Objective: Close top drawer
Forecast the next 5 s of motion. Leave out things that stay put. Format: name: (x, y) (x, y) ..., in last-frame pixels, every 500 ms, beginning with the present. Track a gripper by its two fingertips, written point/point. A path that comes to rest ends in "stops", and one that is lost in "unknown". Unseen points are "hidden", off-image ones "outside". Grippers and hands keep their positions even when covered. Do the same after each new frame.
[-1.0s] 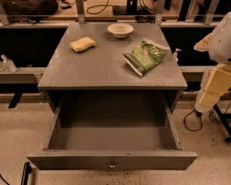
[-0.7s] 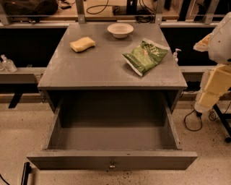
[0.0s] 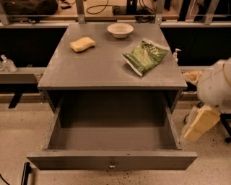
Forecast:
gray top drawer: (112, 130) (112, 130) (112, 130) (112, 130) (112, 130) (112, 130) (112, 130) (112, 130) (112, 130) (112, 126) (113, 120)
robot gripper with yellow fingers: (182, 76)/(183, 142) (168, 112)/(169, 151) (163, 131)/(164, 152) (162, 142)/(163, 150) (161, 156)/(162, 160) (160, 171)/(161, 175) (155, 175)/(155, 180) (147, 173)/(148, 178) (141, 167)/(142, 170) (138, 158)/(138, 161) (134, 146)/(135, 148)

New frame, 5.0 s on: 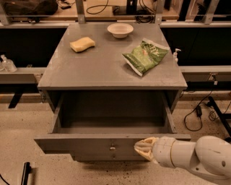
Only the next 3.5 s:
gray top drawer: (113, 120) (113, 113) (113, 107) (113, 106) (113, 104) (113, 102) (113, 100) (113, 100)
robot gripper with yellow fingers: (134, 146)/(135, 148) (131, 134)/(131, 137) (130, 127)/(130, 129) (130, 124)/(130, 127) (130, 122)/(130, 124) (131, 119)/(131, 121) (133, 115)/(134, 117) (138, 115)/(138, 118)

